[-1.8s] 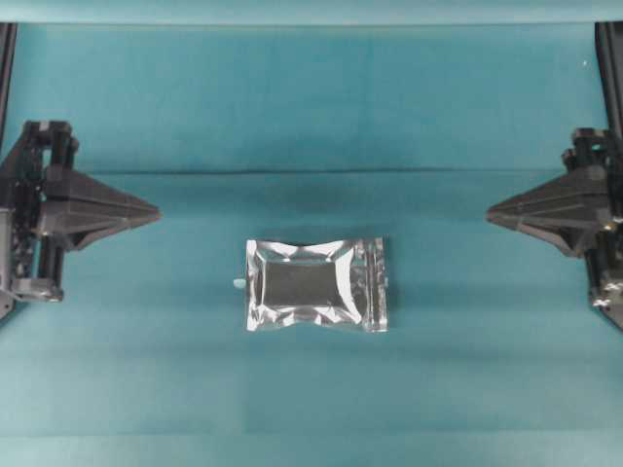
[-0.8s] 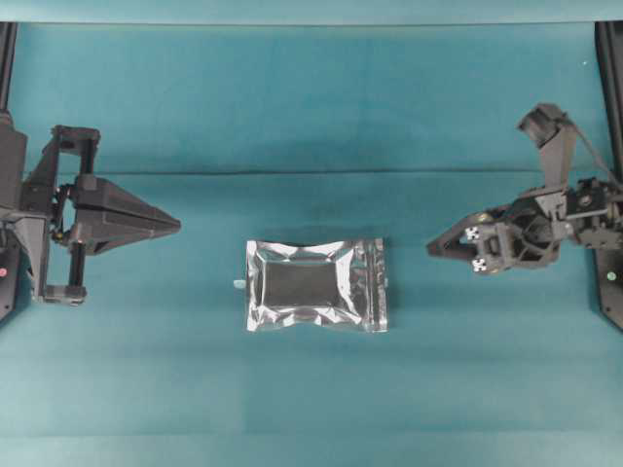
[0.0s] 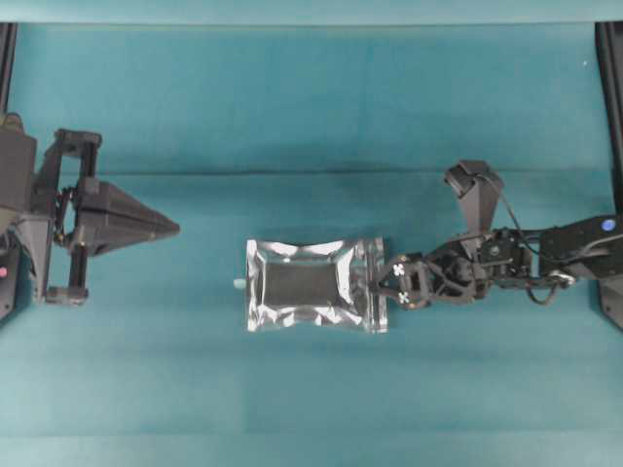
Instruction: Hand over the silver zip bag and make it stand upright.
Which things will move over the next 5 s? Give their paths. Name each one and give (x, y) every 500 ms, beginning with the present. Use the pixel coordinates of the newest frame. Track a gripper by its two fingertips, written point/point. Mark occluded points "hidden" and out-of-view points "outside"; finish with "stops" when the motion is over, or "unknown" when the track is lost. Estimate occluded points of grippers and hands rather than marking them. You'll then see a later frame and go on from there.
silver zip bag: (316, 285) (316, 285) (315, 282) (314, 278) (314, 274) (320, 269) (326, 264) (329, 262) (324, 263) (319, 263) (317, 264)
robot's right gripper: (366, 285)/(404, 279) (342, 285)/(379, 279) (344, 283)/(375, 280) (360, 276)/(361, 276) (355, 258)/(357, 258) (358, 241)/(359, 240) (338, 240)/(339, 238) (325, 243)/(326, 240) (316, 240)/(315, 238) (315, 249)/(315, 247) (314, 250)/(314, 248)

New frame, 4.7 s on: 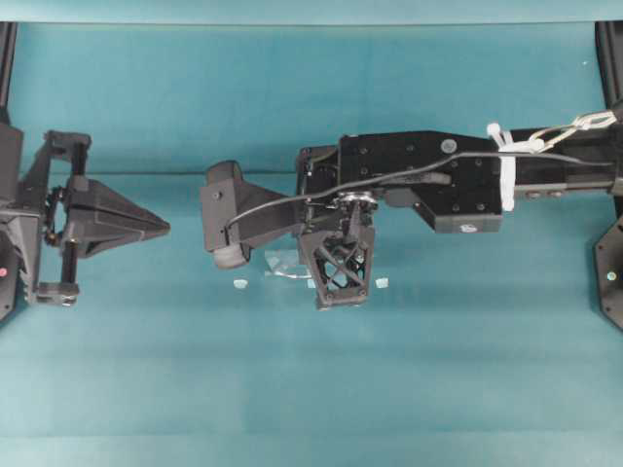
robot's left gripper: (174, 227)/(174, 227) (181, 212)/(180, 247) (219, 212)/(217, 282) (252, 224)/(253, 288) (276, 233)/(279, 294) (295, 234)/(299, 294) (308, 229)/(314, 288) (315, 233)/(321, 289) (324, 240)/(329, 281) (323, 252)/(326, 273) (322, 254)/(324, 274)

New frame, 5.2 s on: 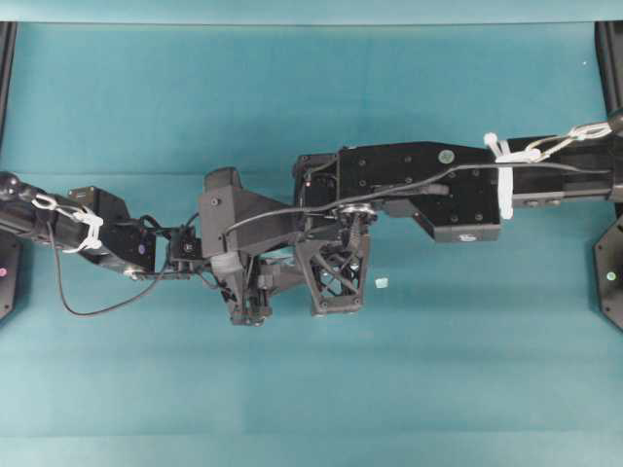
robot's right gripper: (309, 260)/(308, 251) (307, 297)/(297, 228) (316, 279)/(313, 202) (365, 268)/(368, 191) (412, 260)/(413, 184) (420, 263)/(420, 188) (422, 265)/(422, 191) stops

